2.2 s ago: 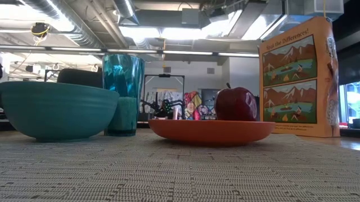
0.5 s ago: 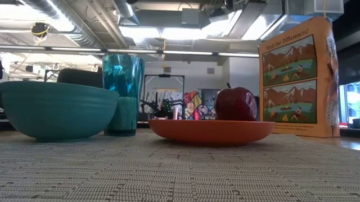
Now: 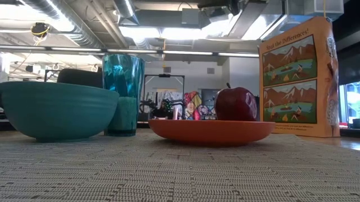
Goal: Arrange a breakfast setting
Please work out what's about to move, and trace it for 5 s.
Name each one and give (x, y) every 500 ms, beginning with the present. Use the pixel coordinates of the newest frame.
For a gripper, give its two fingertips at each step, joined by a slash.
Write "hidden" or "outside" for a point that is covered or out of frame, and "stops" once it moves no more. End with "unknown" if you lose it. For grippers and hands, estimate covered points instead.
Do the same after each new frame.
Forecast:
spoon with lilac handle: hidden hidden hidden hidden hidden hidden hidden hidden hidden (308, 123) (307, 133)
robot's right gripper: outside/(198, 7) outside/(201, 6) outside outside outside outside outside (287, 84)/(288, 86) (300, 121)/(301, 122) (298, 135)/(299, 137) (293, 135)/(304, 144)

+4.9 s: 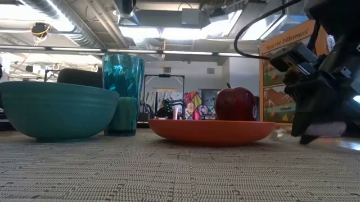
spoon with lilac handle: (309, 131) (298, 143) (298, 143) (288, 143) (280, 143) (274, 143) (275, 142) (297, 142) stops
teal bowl: (60, 109) (60, 109) (60, 109) (49, 109) (40, 109) (35, 109) (39, 109) (66, 109) stops
blue translucent tumbler: (123, 94) (123, 94) (123, 94) (115, 94) (109, 94) (105, 94) (108, 94) (125, 94) stops
orange plate: (211, 132) (211, 132) (211, 132) (202, 132) (193, 131) (188, 131) (192, 131) (216, 132) stops
red apple: (236, 107) (236, 107) (236, 107) (227, 107) (219, 107) (216, 107) (219, 107) (240, 108) (231, 110) stops
beige woven placemat: (178, 167) (178, 167) (178, 167) (171, 167) (165, 167) (160, 167) (163, 167) (180, 167) stops
robot's left gripper: outside outside outside outside outside outside outside outside outside (153, 9)/outside (132, 12)/(134, 0)
robot's right gripper: (294, 136)/(300, 141) (296, 127)/(321, 142) (288, 124)/(296, 127) (299, 140)/(300, 140) (290, 134)/(290, 134) (270, 136)/(270, 136) (268, 139)/(268, 139) (285, 140)/(285, 140) (268, 131)/(268, 131) (252, 100)/(252, 100) (232, 35)/(232, 35)

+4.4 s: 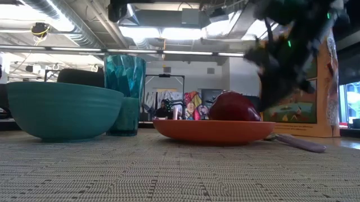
robot's left gripper: outside (137, 17)/(140, 6) (29, 20)/(24, 7) outside outside outside outside outside (78, 5)/(78, 5) (75, 17)/(75, 17) (79, 24)/(79, 24)
robot's right gripper: (262, 115)/(262, 115) (232, 41)/(232, 41) (223, 16)/(223, 16) (213, 3)/(215, 9) outside outside outside (260, 3)/(260, 3) outside (313, 22)/(313, 22) (309, 17)/(309, 17)

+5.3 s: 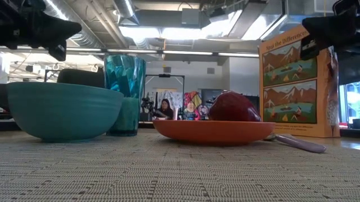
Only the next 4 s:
robot's left gripper: (80, 28)/(80, 28) (86, 37)/(86, 37) (84, 33)/(84, 33) stops
robot's right gripper: (305, 22)/(305, 22) (305, 23)/(305, 23) (303, 30)/(303, 30) (304, 40)/(304, 40) stops

